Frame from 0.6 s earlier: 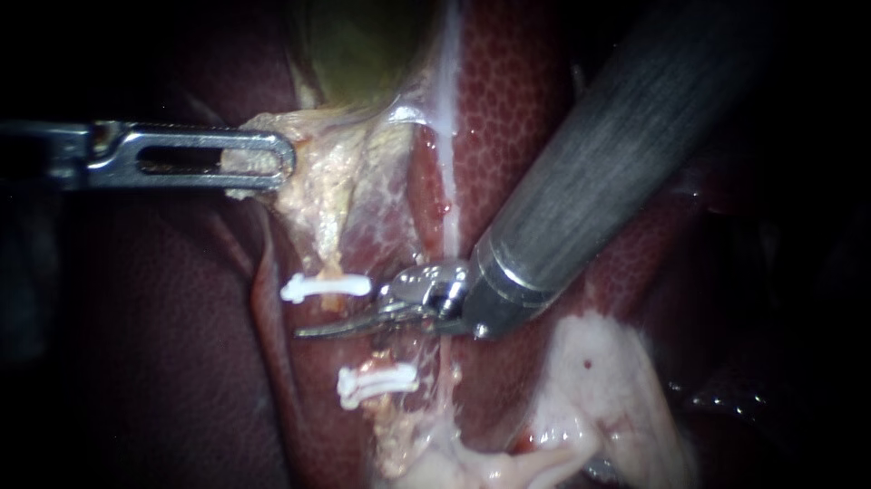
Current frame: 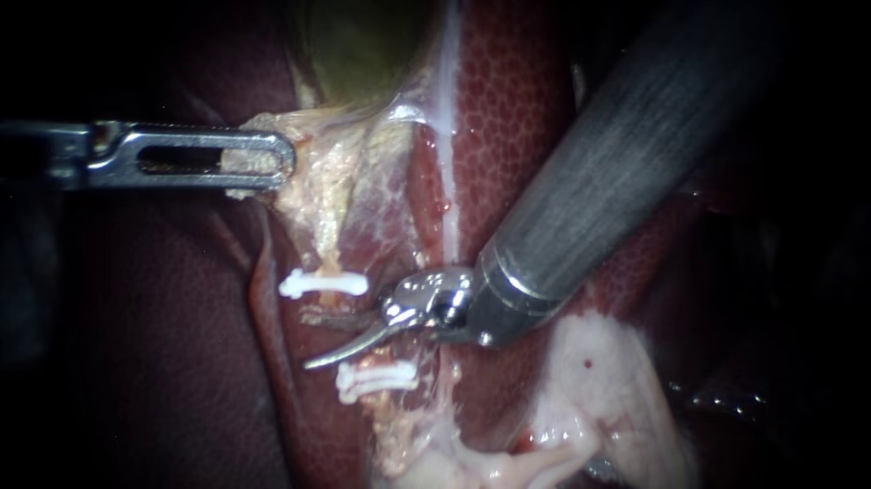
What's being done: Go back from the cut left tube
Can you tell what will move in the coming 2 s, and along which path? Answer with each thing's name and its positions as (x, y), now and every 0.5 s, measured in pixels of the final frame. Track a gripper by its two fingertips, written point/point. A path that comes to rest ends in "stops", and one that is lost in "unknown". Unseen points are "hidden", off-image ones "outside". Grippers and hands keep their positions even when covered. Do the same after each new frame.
left gripper: (295, 159)/(288, 151) (295, 159)/(288, 151) (295, 159)/(288, 151) (298, 159)/(291, 151) (329, 163)/(322, 155)
right gripper: (305, 365)/(301, 314) (346, 390)/(337, 333) (454, 354)/(440, 290) (525, 313)/(512, 239) (535, 307)/(523, 231)

